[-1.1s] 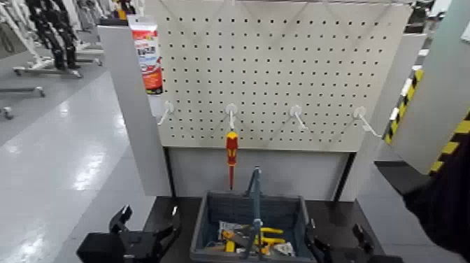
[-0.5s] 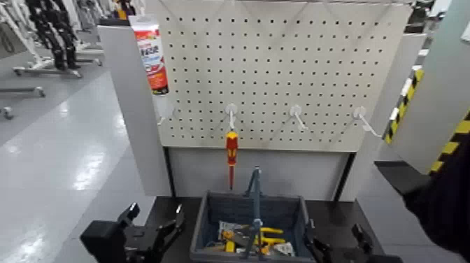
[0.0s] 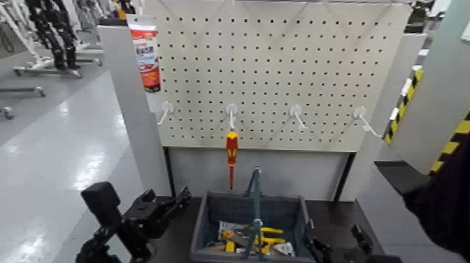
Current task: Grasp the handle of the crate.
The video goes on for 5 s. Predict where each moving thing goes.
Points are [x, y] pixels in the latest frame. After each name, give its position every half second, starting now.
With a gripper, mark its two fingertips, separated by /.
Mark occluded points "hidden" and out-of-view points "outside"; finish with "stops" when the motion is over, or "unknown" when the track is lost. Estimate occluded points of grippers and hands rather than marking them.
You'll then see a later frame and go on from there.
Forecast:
gray-blue tool crate with handle: [252, 226] [252, 226] [252, 226] [252, 226] [252, 226] [252, 226] [252, 226] [252, 226] [254, 228] [258, 233] [261, 242]
robot's left gripper: [154, 194]/[187, 191] [186, 189]/[211, 182] [218, 191]/[234, 176] [238, 199]/[249, 177] [251, 205]/[258, 179] [259, 206]/[263, 179] [267, 201]/[269, 189] [269, 197]/[269, 197] [273, 197]/[273, 196] [279, 202]/[279, 201] [281, 210]/[281, 209]

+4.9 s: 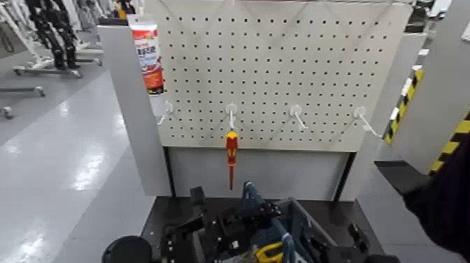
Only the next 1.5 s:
robot's left gripper: [281, 209]/[281, 208] [282, 222]/[282, 221] stops

